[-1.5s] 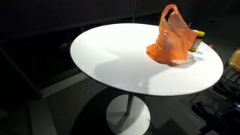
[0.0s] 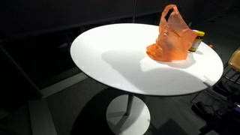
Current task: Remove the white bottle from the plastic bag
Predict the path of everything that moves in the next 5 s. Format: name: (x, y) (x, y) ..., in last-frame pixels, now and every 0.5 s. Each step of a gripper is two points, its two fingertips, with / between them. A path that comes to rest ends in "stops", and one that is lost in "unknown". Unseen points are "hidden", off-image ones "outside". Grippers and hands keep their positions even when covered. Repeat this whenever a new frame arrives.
white bottle: hidden hidden hidden hidden hidden hidden hidden hidden hidden (174, 34) (180, 21)
black robot gripper: outside outside (191, 10)/(211, 6) (188, 15)/(207, 11) (177, 23)/(195, 21) (169, 30)/(185, 30) (163, 32)/(179, 31) (161, 35)/(176, 35) (167, 38)/(173, 38) (173, 26)/(178, 26) (179, 13)/(184, 14)

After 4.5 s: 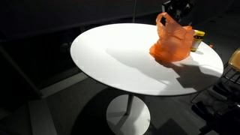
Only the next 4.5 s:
white bottle: (174, 34) (180, 20) (184, 13) (185, 14) (182, 26) hidden (181, 33) stops
black robot gripper: (174, 26)/(178, 26) (180, 12)/(184, 13) (184, 5)/(189, 6) (185, 5)/(191, 6) (182, 18)/(187, 19) (178, 26)/(183, 27) (171, 21)/(185, 22) (170, 11)/(187, 11) outside outside

